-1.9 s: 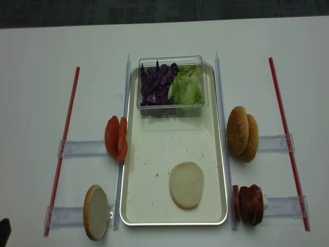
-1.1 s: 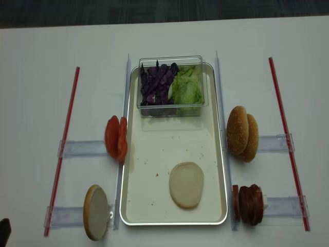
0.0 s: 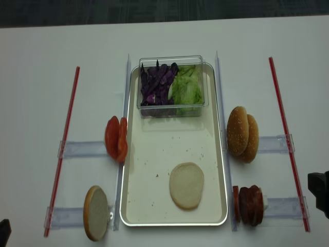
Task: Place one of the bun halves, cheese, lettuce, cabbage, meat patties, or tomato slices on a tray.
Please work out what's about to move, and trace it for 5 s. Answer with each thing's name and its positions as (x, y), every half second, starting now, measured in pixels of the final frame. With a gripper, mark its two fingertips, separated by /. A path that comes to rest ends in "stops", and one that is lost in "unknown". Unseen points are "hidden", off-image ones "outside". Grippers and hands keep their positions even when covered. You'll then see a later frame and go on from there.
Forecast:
right gripper: (318, 207)/(328, 210) (299, 133)/(328, 137) (282, 90)/(315, 92) (269, 64)/(301, 66) (260, 52)/(290, 54) (250, 54)/(278, 56) (225, 63)/(252, 62) (197, 68)/(223, 60) (177, 86)/(202, 75) (174, 94)/(198, 83) (173, 93)/(193, 83)

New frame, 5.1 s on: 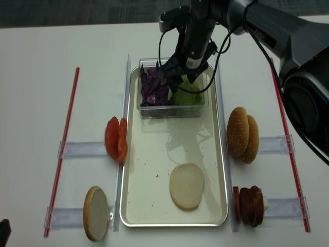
green lettuce leaf: (187, 91) (187, 91) (187, 91) (188, 91) (188, 91) (188, 91) (188, 90) (189, 86) (189, 79) (189, 72) (197, 90)
right gripper: (173, 93)/(192, 83) (176, 93)/(188, 87) (178, 96)/(187, 91) (180, 94)/(184, 93) (180, 94)/(184, 92) (180, 95)/(184, 94) (181, 92)/(185, 90) (182, 85)/(185, 84) (185, 72)/(188, 71) (186, 63)/(189, 62) (198, 84)/(201, 82)

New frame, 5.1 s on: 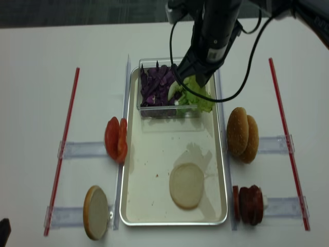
green lettuce leaf: (198, 93) (201, 139) (194, 167) (192, 178) (188, 176) (189, 183) stops
right gripper: (200, 87)/(203, 86) (200, 135)/(203, 133) (192, 165)/(196, 164) (190, 176)/(193, 174) (187, 175)/(190, 173) (187, 182)/(191, 180) (187, 184)/(191, 182) (186, 183)/(190, 182) (184, 186)/(191, 183) (179, 181)/(190, 178) (176, 162)/(188, 159)

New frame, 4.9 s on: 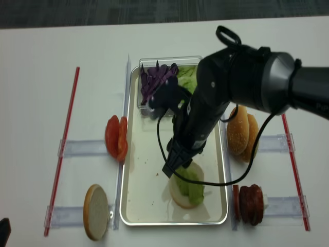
right gripper: (175, 170)/(186, 167) (185, 118)/(196, 117) (217, 87)/(228, 86) (255, 80)/(267, 79) (275, 98)/(288, 98) (291, 123)/(304, 124) (300, 138)/(314, 140) outside outside outside outside

